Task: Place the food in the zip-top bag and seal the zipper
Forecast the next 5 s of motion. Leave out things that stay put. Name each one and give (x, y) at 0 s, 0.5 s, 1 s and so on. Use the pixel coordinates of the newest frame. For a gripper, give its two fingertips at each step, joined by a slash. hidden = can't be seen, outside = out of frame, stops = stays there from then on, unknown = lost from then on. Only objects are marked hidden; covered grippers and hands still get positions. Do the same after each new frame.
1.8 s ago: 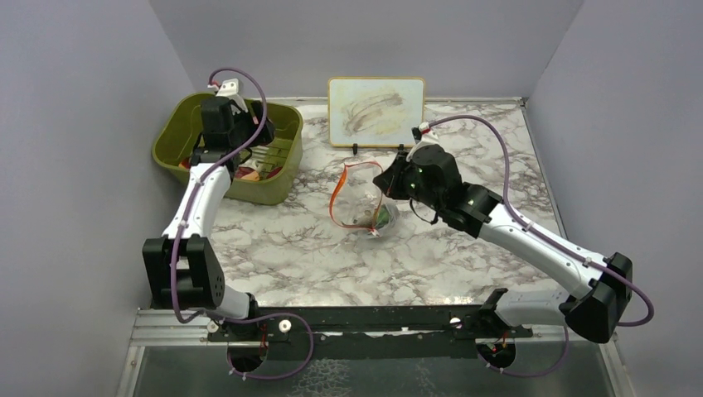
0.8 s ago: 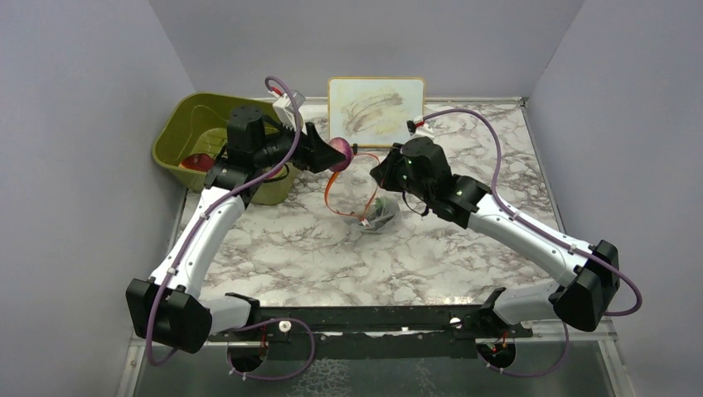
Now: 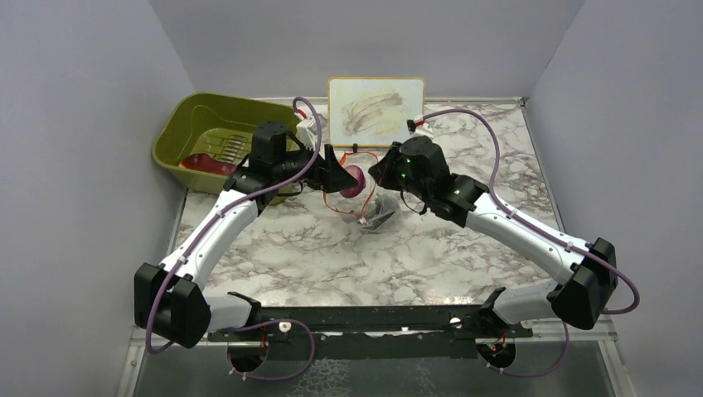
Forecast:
clear zip-top bag with orange zipper: (361, 194) (361, 194) (362, 194) (362, 193) (367, 194) (379, 199) (390, 204) (395, 197) (401, 191) (406, 192) (407, 188)
purple onion: (353, 181) (349, 181) (351, 197) (360, 202) (369, 207) (380, 212) (390, 215) (397, 208) (404, 202) stops
green leafy vegetable: (380, 205) (380, 205) (379, 204) (379, 199) (383, 198) (394, 202) (404, 205) (411, 200) (418, 196) stops
robot's left gripper: (345, 176)/(358, 182) (340, 177)/(356, 183) (338, 171)/(356, 178) (336, 164)/(355, 172) (314, 145)/(337, 153) (281, 138)/(311, 144) (255, 128)/(279, 125) (237, 140)/(260, 131) (224, 153)/(242, 135) (227, 173)/(239, 156) (208, 156)/(222, 140)
robot's right gripper: (372, 169)/(373, 169) (372, 169)/(373, 169) (371, 169)/(372, 169) (373, 169)/(374, 169) (387, 170)/(388, 170) (397, 174)/(399, 174) (411, 181)/(413, 181) (418, 182)/(420, 182) (426, 168)/(428, 168) (428, 165)/(430, 165) (427, 162)/(428, 162)

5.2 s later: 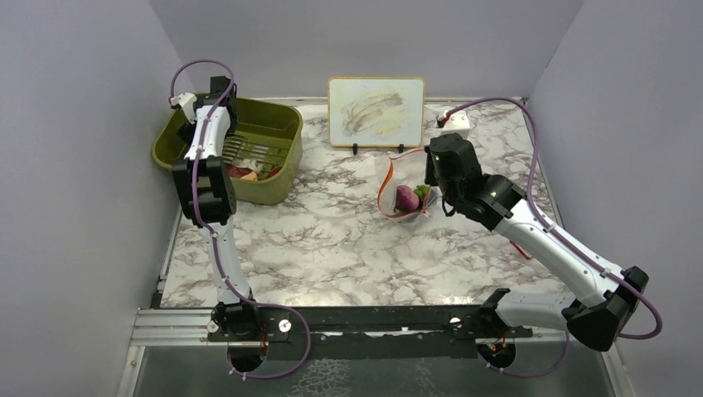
purple onion: (406, 198) (417, 196) (414, 193) (412, 194) (410, 195) (409, 195) (403, 190) (398, 186) stops
red and orange meat slab: (219, 168) (218, 167) (221, 167) (222, 167) (222, 167) (222, 167) (223, 167) (231, 162) (231, 162) (231, 162) (229, 157)
green leafy vegetable: (422, 193) (431, 190) (427, 188) (425, 188) (423, 189) (422, 189) (416, 183) (411, 180) stops
robot's left gripper: (197, 158)/(211, 143) (195, 168)/(207, 156) (199, 160)/(204, 156) (202, 152)/(205, 150) (197, 134)/(200, 131) (204, 160)/(217, 146) (212, 164)/(223, 149) (220, 160)/(230, 142) (215, 154)/(223, 134) (223, 173)/(229, 153) (224, 160)/(225, 155)
robot's right gripper: (432, 160)/(433, 160) (437, 158)/(438, 158) (434, 157)/(435, 156) (430, 157)/(432, 157) (427, 158)/(428, 158) (424, 158)/(425, 157) (419, 152)/(421, 151) stops

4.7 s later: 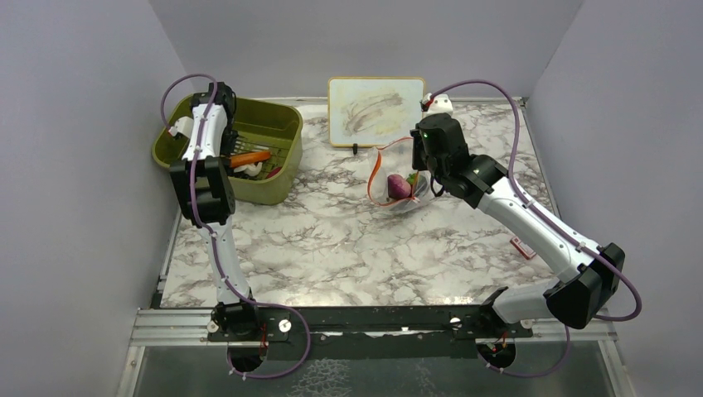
clear zip-top bag with orange zipper: (399, 177) (397, 175) (391, 172) (378, 172) (373, 183) (365, 188) (361, 186) (354, 196) (357, 208) (358, 198) (363, 205)
purple onion: (399, 188) (398, 185) (392, 182) (378, 185) (374, 196) (364, 201) (359, 198) (355, 206) (354, 216) stops
red and orange meat slab: (231, 162) (228, 153) (224, 129) (235, 100) (244, 84) (287, 84) (334, 110) (358, 149) (372, 174) (369, 199) (368, 209)
green leafy vegetable: (412, 181) (411, 179) (406, 177) (392, 179) (387, 189) (378, 195) (373, 190) (367, 197) (367, 206) (371, 208) (380, 209)
robot's left gripper: (224, 170)/(227, 153) (224, 156)/(224, 153) (217, 130)/(218, 128) (227, 99)/(229, 97) (231, 88)/(235, 86) (292, 92)/(296, 92) (326, 110)/(329, 111) (345, 153)/(346, 156) (357, 174)/(358, 179) (354, 189)/(353, 193) (352, 177)/(351, 200)
robot's right gripper: (416, 149)/(417, 149) (417, 145)/(418, 145) (410, 140)/(411, 140) (392, 143)/(393, 143) (387, 155)/(388, 155) (375, 158)/(376, 158) (370, 157)/(371, 158) (363, 167)/(364, 167) (359, 177)/(360, 177) (369, 172)/(369, 172) (369, 183)/(370, 183)

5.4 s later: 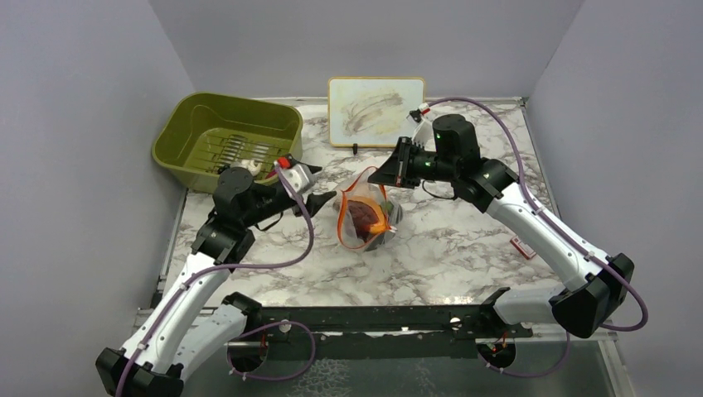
clear zip-top bag with orange zipper: (368, 211) (369, 207) (370, 204) (371, 201) (372, 199) (376, 198) (380, 202) (385, 207) (390, 205) (388, 200) (387, 194)
purple onion: (359, 218) (361, 215) (362, 212) (364, 211) (366, 211) (375, 201) (378, 203) (379, 208) (383, 209) (381, 207) (380, 203)
red and orange meat slab: (368, 217) (369, 213) (369, 209) (372, 208) (375, 207) (384, 205) (387, 207) (389, 210) (394, 208) (392, 205) (391, 200)
green leafy vegetable: (388, 209) (388, 207) (389, 204) hidden hidden hidden hidden hidden hidden hidden (410, 204)
robot's left gripper: (325, 169)/(337, 191) (332, 185)/(348, 197) (339, 198)/(349, 204) (343, 196)/(352, 202) (353, 179)/(353, 179) (354, 151)/(354, 151) (341, 146)/(354, 147) (292, 134)/(317, 129) (267, 119)/(279, 108) (276, 113)/(284, 98) (279, 110)/(283, 104)
robot's right gripper: (369, 179)/(370, 179) (370, 177)/(371, 177) (373, 173)/(373, 173) (374, 176)/(375, 177) (379, 181)/(380, 181) (389, 181)/(391, 181) (395, 180)/(396, 180) (398, 183)/(399, 183) (398, 182)/(399, 182) (399, 162)/(400, 162) (396, 162)/(397, 162)

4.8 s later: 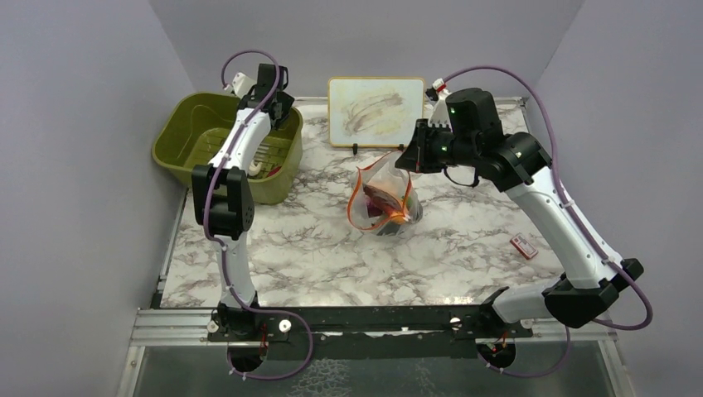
olive green bin: (227, 147) (229, 150) (233, 155) (237, 157) (238, 157) (241, 157) (241, 152) (239, 145) stops
red chili pepper: (272, 172) (270, 179) (267, 190) (270, 191) (267, 192) (251, 199) hidden hidden hidden hidden (228, 178)
dark grape bunch: hidden hidden (244, 189) (246, 190) (246, 190) hidden hidden (225, 152) (226, 154) (227, 159) (227, 162)
robot's left gripper: (277, 119)/(284, 105) (283, 110)/(284, 109) (295, 154)/(298, 152) (286, 132)/(299, 122) (281, 131)/(293, 120) (294, 137)/(301, 135) (296, 153)/(301, 153) (288, 147)/(293, 148) (273, 134)/(293, 136) (262, 105)/(285, 106) (229, 117)/(253, 116)

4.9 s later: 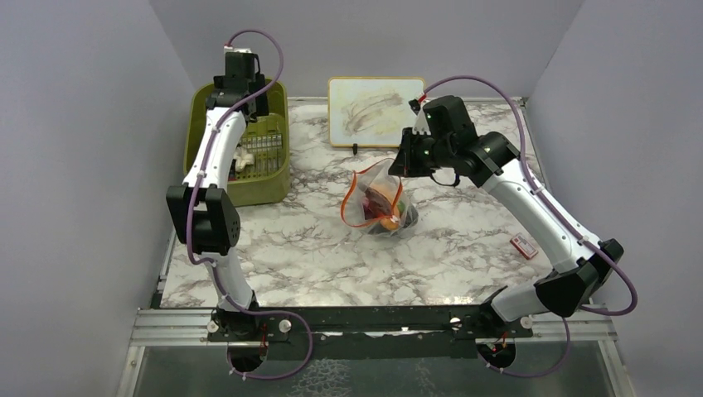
clear zip-top bag with orange zipper: (379, 201) (376, 200) (372, 194) (372, 193) (373, 192) (374, 188) (374, 192) (373, 195) (369, 195) stops
purple onion: (373, 207) (370, 206) (367, 201) (367, 199) (367, 198) (366, 196) (368, 199) (366, 202) (363, 200) (363, 197) (362, 194)
red and orange meat slab: (384, 206) (380, 206) (378, 202) (378, 200) (378, 198) (379, 194) (379, 198) (376, 201) stops
white mushroom: (242, 159) (242, 159) (242, 159) (243, 164) (243, 166) (242, 163) (246, 152) (256, 132) (268, 120) (300, 142) (332, 164)
green leafy vegetable: (403, 209) (401, 214) (399, 211) (398, 209) (397, 206) (396, 198) stops
robot's left gripper: (232, 111)/(257, 109) (230, 134)/(253, 133) (229, 154)/(251, 154) (234, 157)/(248, 157) (232, 159)/(249, 160) (242, 156)/(248, 156) (244, 142)/(250, 142) (249, 122)/(256, 122) (257, 105)/(264, 105) (304, 122)/(308, 123) (334, 160)/(337, 161)
robot's right gripper: (390, 172)/(391, 171) (386, 171)/(387, 171) (379, 164)/(380, 164) (380, 163)/(382, 163) (383, 161)/(384, 161) (384, 160)/(385, 160) (385, 165)/(386, 165) (385, 176)/(386, 176) (378, 166)/(379, 166) (376, 160)/(377, 161) (370, 159)/(371, 159)

